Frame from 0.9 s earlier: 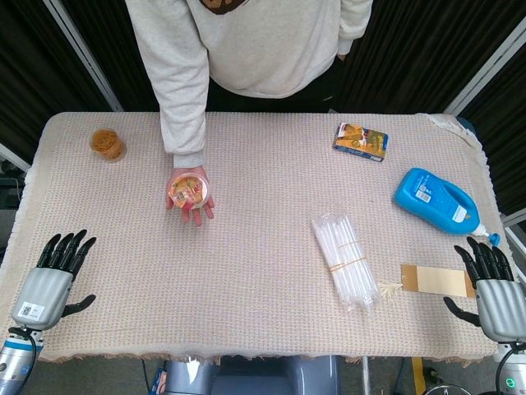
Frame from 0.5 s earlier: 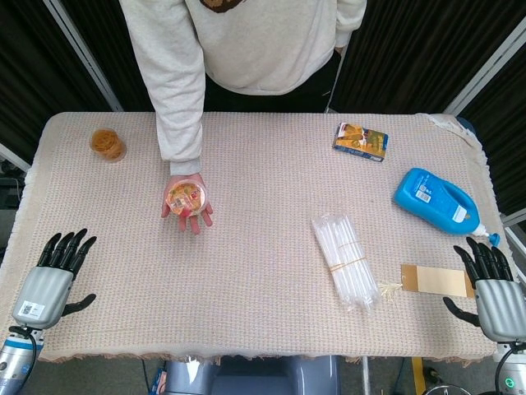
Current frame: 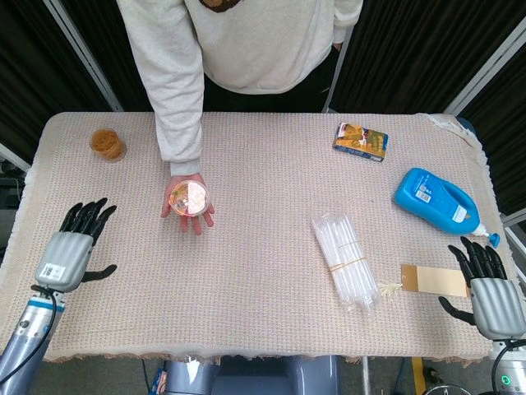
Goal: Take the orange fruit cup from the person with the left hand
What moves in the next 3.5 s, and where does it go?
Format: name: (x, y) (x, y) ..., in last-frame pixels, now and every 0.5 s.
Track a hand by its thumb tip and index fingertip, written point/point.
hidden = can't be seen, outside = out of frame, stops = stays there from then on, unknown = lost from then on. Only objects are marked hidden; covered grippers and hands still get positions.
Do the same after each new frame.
orange fruit cup: (189, 198) (190, 199) (188, 198) hidden (188, 204) (170, 222) (141, 268) (161, 266)
left robot hand: (116, 267)/(116, 207) (146, 229)/(150, 174) (190, 221)/(197, 170) (197, 216)/(200, 185) (203, 220)/(206, 185) (183, 237)/(187, 202) (152, 283)/(158, 253) (160, 285)/(174, 238)

